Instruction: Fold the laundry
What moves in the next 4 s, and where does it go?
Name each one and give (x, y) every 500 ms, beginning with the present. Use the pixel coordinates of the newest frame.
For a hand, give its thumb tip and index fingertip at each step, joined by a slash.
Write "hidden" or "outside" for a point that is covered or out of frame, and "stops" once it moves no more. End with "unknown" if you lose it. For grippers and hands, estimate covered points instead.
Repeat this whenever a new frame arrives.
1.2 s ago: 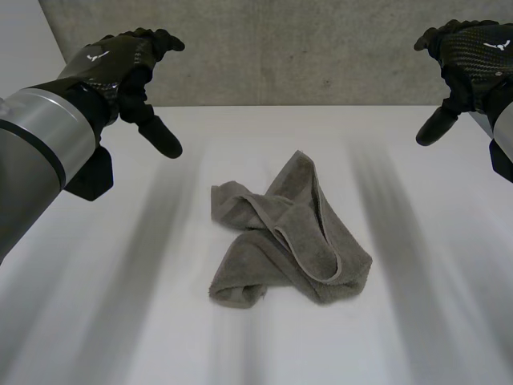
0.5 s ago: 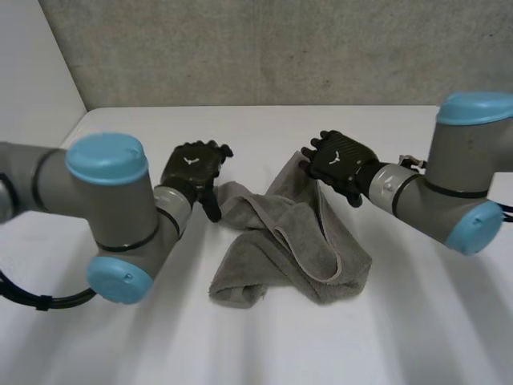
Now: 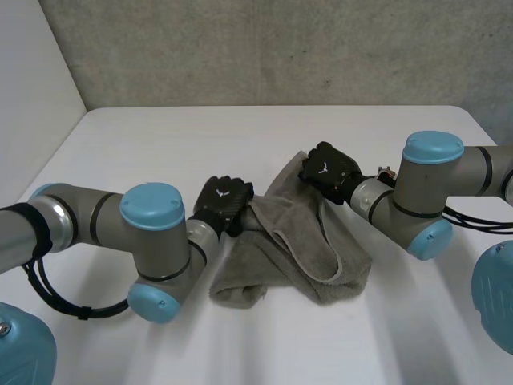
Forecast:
gray towel: (292, 239) (284, 221) (276, 204) (278, 211) (279, 217) (286, 226) (289, 230) (297, 222) (289, 214)
left hand: (236, 232)/(248, 207) (191, 208)/(200, 189) (147, 184)/(151, 171) (136, 187)/(142, 150) (126, 189)/(134, 128) (134, 236)/(149, 170) (153, 269)/(169, 233) (151, 250)/(164, 231) (98, 199)/(112, 181)
right hand: (329, 196)/(302, 178) (355, 200)/(333, 182) (382, 204)/(364, 185) (400, 195)/(386, 179) (417, 186)/(408, 172) (426, 194)/(418, 181) (421, 207)/(413, 195) (433, 193)/(423, 180) (470, 147)/(455, 135)

